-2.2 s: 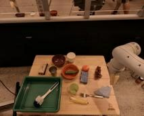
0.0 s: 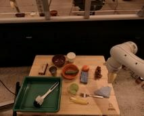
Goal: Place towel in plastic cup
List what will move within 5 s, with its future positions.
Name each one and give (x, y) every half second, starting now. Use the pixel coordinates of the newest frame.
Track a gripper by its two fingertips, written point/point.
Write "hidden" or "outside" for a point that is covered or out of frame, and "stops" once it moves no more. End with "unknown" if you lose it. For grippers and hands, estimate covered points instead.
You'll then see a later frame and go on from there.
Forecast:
robot's right gripper: (110, 83)/(105, 67) (110, 83)/(104, 67) (110, 83)/(103, 67) (109, 82)/(102, 67) (109, 81)/(101, 66) (109, 81)/(101, 67) (108, 81)/(100, 67) (109, 80)/(100, 66) (113, 87)/(105, 72) (111, 91)/(103, 76) (108, 94)/(101, 79)

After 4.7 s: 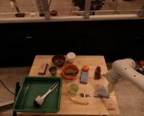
blue folded towel: (104, 92) (104, 92) (104, 92) (103, 92) (103, 92) (103, 93) (102, 93) (100, 93) (98, 93) (95, 93) (92, 93)
robot's right gripper: (110, 92)/(102, 78) (108, 96)/(101, 81) (109, 99)/(102, 84) (108, 100)/(102, 85) (109, 101)/(102, 86) (108, 100)/(103, 88) (108, 100)/(103, 90) (105, 96)/(105, 94) (105, 95)/(104, 94) (104, 95)/(103, 94) (100, 93)/(99, 92)

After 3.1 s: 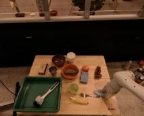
blue folded towel: (102, 93) (100, 93) (97, 93) (94, 93) (92, 93) (89, 93) (87, 93) (84, 93) (81, 93) (79, 93) (76, 93)
robot's right gripper: (107, 99)/(104, 91) (105, 96)/(105, 95) (104, 94)/(104, 93) (104, 94)/(103, 93) (100, 93)/(99, 92) (96, 91)/(95, 90) (92, 91)/(91, 90) (89, 93)/(88, 91) (86, 94)/(85, 93) (84, 94)/(83, 93) (82, 95)/(81, 94)

